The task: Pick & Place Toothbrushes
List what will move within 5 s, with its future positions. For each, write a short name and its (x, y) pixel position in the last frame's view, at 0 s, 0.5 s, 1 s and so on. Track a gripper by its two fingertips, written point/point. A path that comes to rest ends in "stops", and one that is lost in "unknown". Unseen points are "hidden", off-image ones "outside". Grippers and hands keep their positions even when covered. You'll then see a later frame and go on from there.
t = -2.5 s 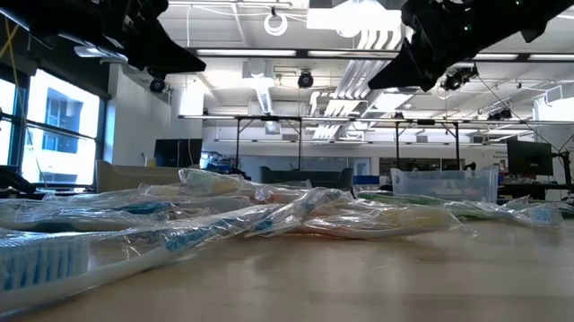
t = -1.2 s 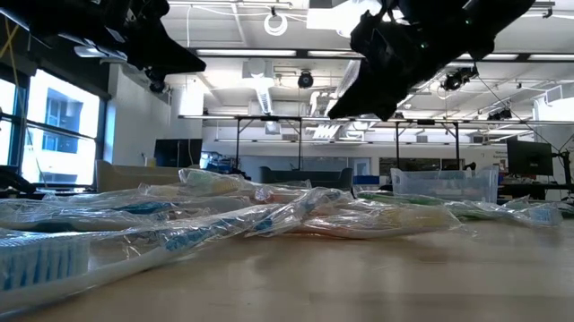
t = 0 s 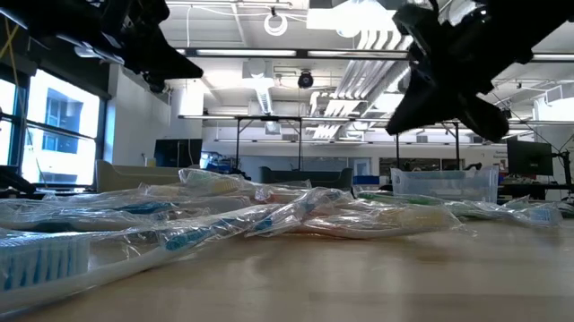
wrapped blue toothbrush: (513, 212) (513, 212) (513, 212) (514, 212) (516, 213) (518, 214) (520, 214) (522, 213) (498, 149) (437, 77) (379, 65)
robot's left gripper: (202, 74)/(202, 74) (198, 83)/(198, 82) (198, 83)/(198, 82) (198, 83)/(198, 82) (198, 83)/(198, 82) (195, 88)/(194, 88) (192, 94)/(191, 93) (192, 94)/(191, 93) (192, 93)/(192, 93) (204, 78)/(204, 77) (216, 44)/(215, 43)
robot's right gripper: (391, 136)/(391, 136) (463, 184)/(463, 185) (495, 191)/(495, 191) (527, 193)/(528, 193) (498, 188)/(523, 192) (499, 223)/(522, 224) (515, 225)/(522, 225) (531, 217)/(534, 217) (499, 152)/(501, 153) (423, 77)/(424, 79) (367, 63)/(368, 64)

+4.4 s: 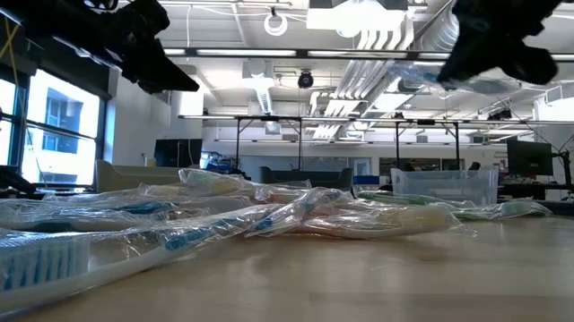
wrapped blue toothbrush: (450, 80) (382, 65) (368, 65) (339, 57) (298, 64) (295, 62) stops
robot's left gripper: (199, 86)/(199, 85) (214, 51)/(214, 50) (226, 40)/(226, 39) (228, 37)/(228, 37) (244, 38)/(243, 29) (269, 41)/(270, 29) (277, 38)/(278, 25) (282, 35)/(282, 22) (282, 33)/(283, 20) (283, 28)/(283, 15) (283, 34)/(283, 21)
robot's right gripper: (437, 82)/(438, 84) (375, 68)/(376, 70) (364, 71)/(364, 72) (333, 61)/(333, 63) (297, 73)/(297, 74) (293, 68)/(293, 69) stops

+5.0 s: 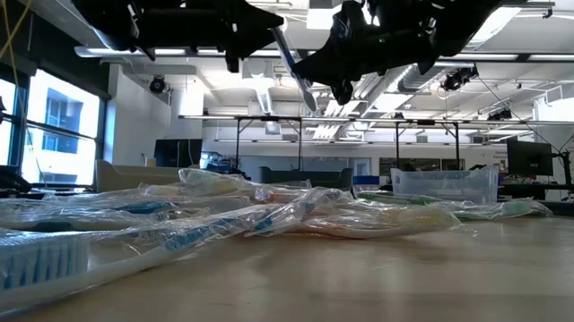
wrapped blue toothbrush: (292, 64) (291, 61) (279, 64) (267, 67) (248, 75) (208, 100) (178, 119) (155, 145) (154, 158) hidden hidden
robot's left gripper: (283, 34)/(283, 21) (290, 43)/(291, 32) (290, 34)/(290, 33) (289, 34)/(289, 32) (249, 46)/(250, 45) (216, 85)/(217, 84) (186, 93)/(187, 93) (175, 132)/(176, 133) (164, 151)/(168, 152) (165, 151)/(176, 153) (188, 132)/(193, 132)
robot's right gripper: (293, 71)/(293, 72) (292, 69)/(292, 70) (293, 71)/(293, 72) (301, 54)/(300, 67) (351, 60)/(350, 80) (345, 89)/(349, 104) (342, 97)/(346, 114) (345, 86)/(346, 107) (345, 84)/(346, 106) (346, 84)/(346, 105) (342, 67)/(339, 89)

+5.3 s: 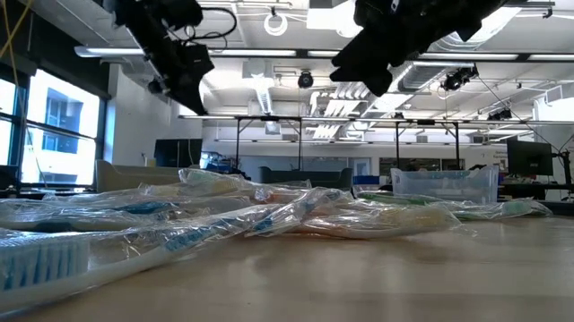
robot's left gripper: (203, 113)/(203, 113) (209, 94)/(209, 94) (195, 72)/(195, 72) (193, 63)/(193, 63) (193, 63)/(193, 63) (192, 66)/(192, 66) (192, 65)/(192, 65) (191, 68)/(191, 68) (191, 69)/(191, 69) stops
robot's right gripper: (332, 66)/(331, 77) (323, 60)/(323, 60) (346, 52)/(346, 53) (365, 54)/(365, 54) (365, 53)/(365, 53) (367, 36)/(367, 36) (366, 30)/(366, 30) (366, 80)/(366, 80) (385, 151)/(385, 151) (390, 177)/(391, 177) (388, 199)/(390, 195)

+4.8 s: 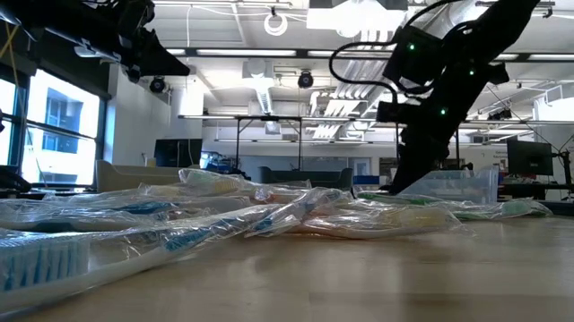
wrapped green toothbrush: (414, 201) (413, 200) (411, 199) (406, 140) (402, 107) (401, 104) (408, 109) (418, 118) (429, 124) (438, 131) (446, 145)
wrapped pale green toothbrush: (493, 211) (502, 211) (511, 211) stops
robot's left gripper: (190, 72)/(190, 72) (189, 75)/(189, 75) (189, 75)/(189, 75) (189, 75)/(189, 75) (188, 76)/(188, 76) (189, 74)/(189, 73) (192, 59)/(192, 59) (192, 57)/(192, 57) (192, 61)/(192, 61) (190, 66)/(190, 66) (190, 67)/(190, 67)
robot's right gripper: (391, 194)/(393, 190) (391, 207)/(393, 204) (386, 196)/(386, 196) (372, 120)/(372, 120) (373, 93)/(374, 93) (379, 85)/(379, 85) (390, 94)/(391, 93) (398, 108)/(399, 108) (405, 113)/(406, 112) (420, 125)/(421, 124) (426, 139)/(426, 139)

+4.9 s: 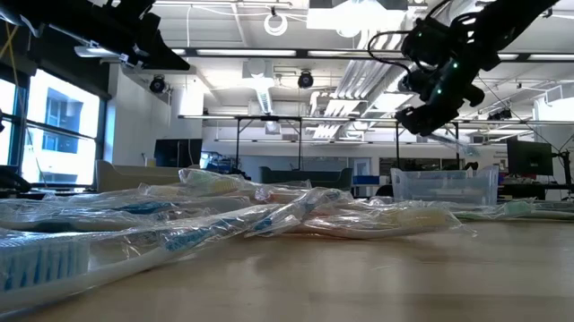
wrapped green toothbrush: (445, 140) (448, 165) (439, 183) (443, 195) stops
robot's right gripper: (423, 135)/(424, 135) (428, 157)/(429, 156) (424, 158)/(432, 154) (415, 141)/(423, 137) (392, 109)/(399, 109) (370, 98)/(377, 101) (354, 62)/(359, 69) (347, 53)/(351, 61) (348, 49)/(350, 54) (348, 50)/(348, 50) (342, 31)/(342, 31)

